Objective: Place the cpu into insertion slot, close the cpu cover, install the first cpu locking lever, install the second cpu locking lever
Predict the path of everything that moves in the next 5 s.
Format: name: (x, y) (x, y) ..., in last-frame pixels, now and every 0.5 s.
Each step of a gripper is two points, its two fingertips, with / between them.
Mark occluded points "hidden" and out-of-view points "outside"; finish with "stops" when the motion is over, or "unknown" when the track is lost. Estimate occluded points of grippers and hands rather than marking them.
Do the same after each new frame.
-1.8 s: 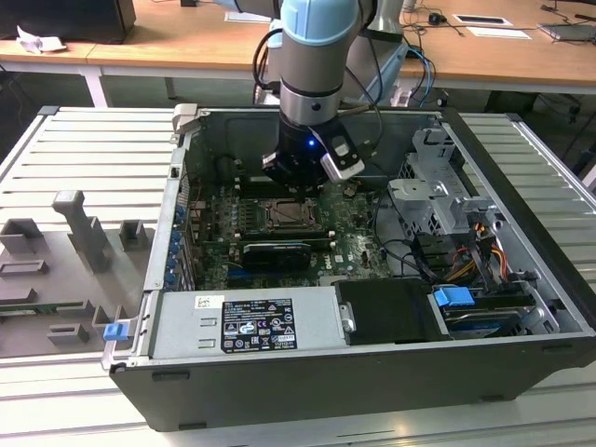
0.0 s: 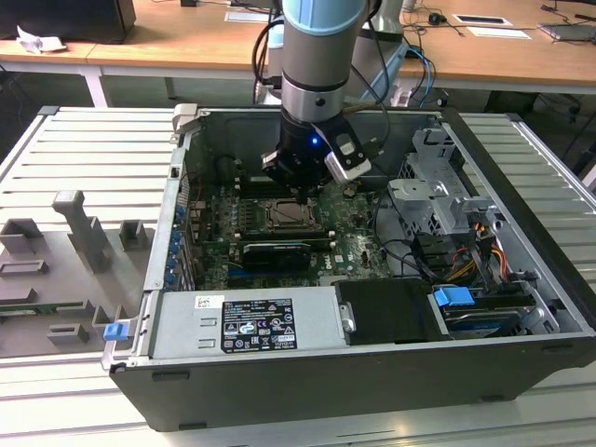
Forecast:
gripper: (302, 205)/(302, 205) (303, 210)/(302, 210) (303, 211)/(303, 211) (304, 207)/(304, 207) (305, 211)/(304, 211) (304, 217)/(304, 217) (304, 219)/(303, 219) (297, 219)/(297, 220) (286, 221)/(286, 221) (281, 224)/(281, 224) (280, 228)/(279, 228)

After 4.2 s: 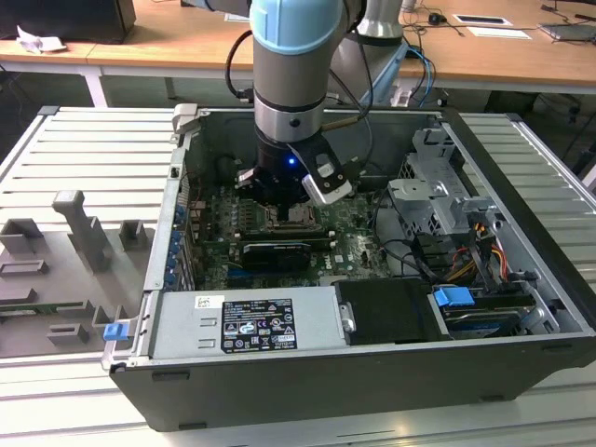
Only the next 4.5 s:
gripper: (283, 222)/(283, 222) (281, 226)/(280, 226) (277, 230)/(277, 230) (272, 230)/(272, 231) (272, 231)/(272, 231) (270, 231)/(270, 231) (266, 232)/(266, 233) stops

